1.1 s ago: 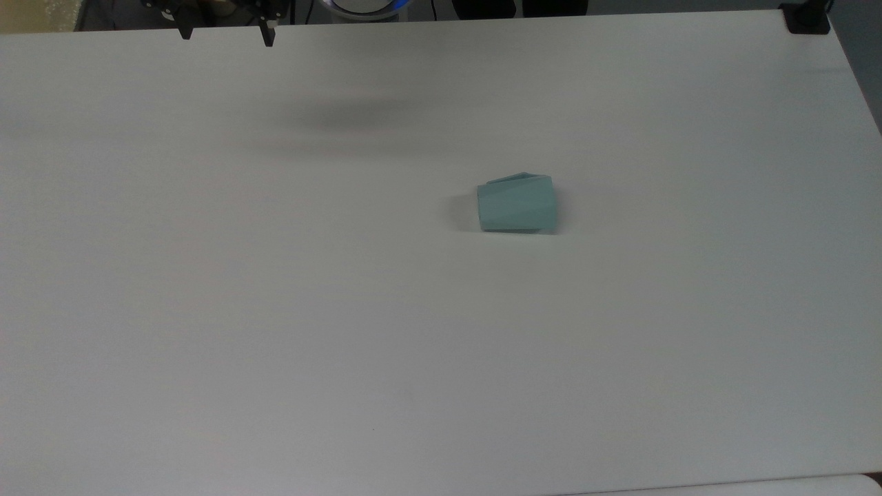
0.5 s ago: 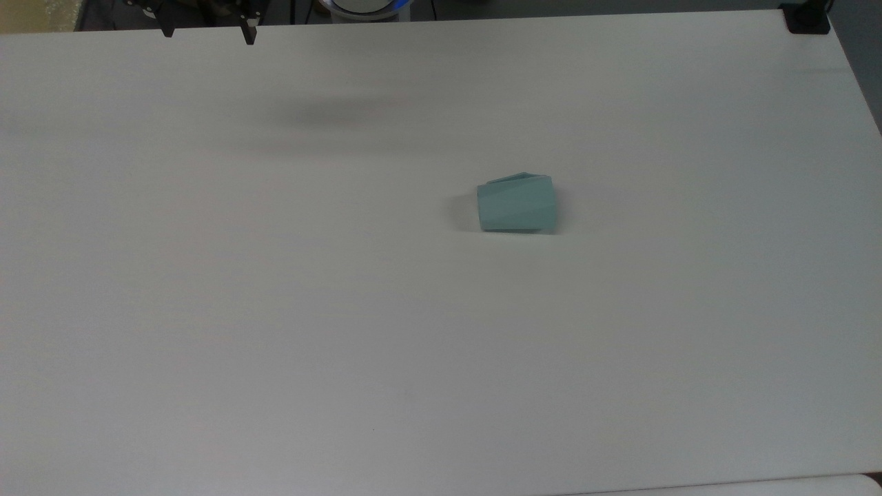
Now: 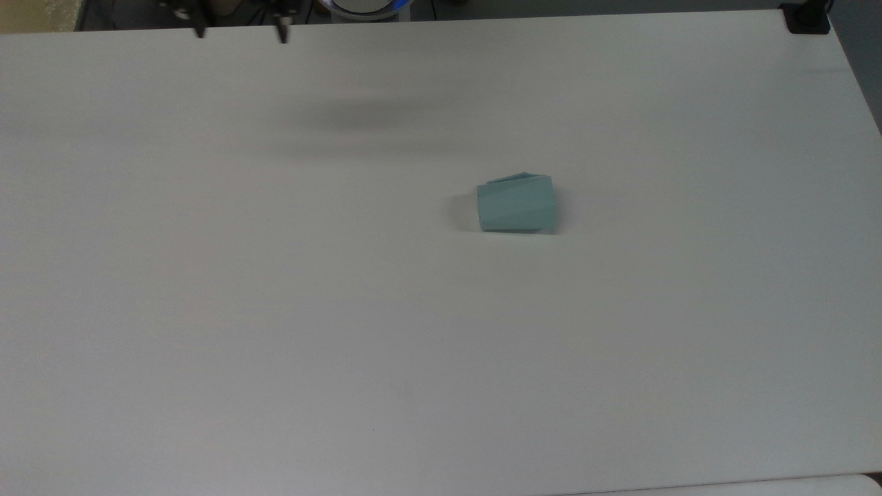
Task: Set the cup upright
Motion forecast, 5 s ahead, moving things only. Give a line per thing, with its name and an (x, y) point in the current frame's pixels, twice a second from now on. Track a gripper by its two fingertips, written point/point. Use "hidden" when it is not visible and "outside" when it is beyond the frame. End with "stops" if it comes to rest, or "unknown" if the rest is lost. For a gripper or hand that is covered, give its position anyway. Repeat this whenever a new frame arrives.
black two-finger gripper: (200, 36)/(284, 41) (364, 56)/(450, 71) (484, 79)/(550, 110) (551, 91)/(597, 131) (585, 117)/(617, 151) (586, 147)/(609, 176) (560, 164)/(580, 193) (531, 177)/(550, 206) (518, 192)/(533, 213) (517, 201)/(523, 208) (516, 196)/(522, 203)

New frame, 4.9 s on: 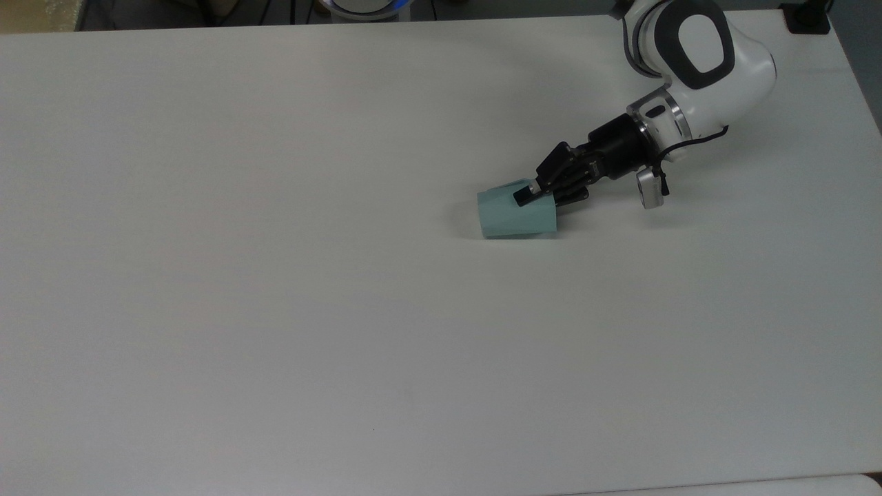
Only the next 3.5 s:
teal faceted cup: (518, 211) (527, 188) (450, 155) (361, 135) (313, 137) (317, 154) stops
black two-finger gripper: (517, 201)/(522, 208) (512, 176)/(519, 183) (419, 149)/(427, 152) (326, 135)/(334, 136) (283, 139)/(291, 139) (290, 158)/(297, 157) (277, 154)/(307, 155) (254, 128)/(316, 146)

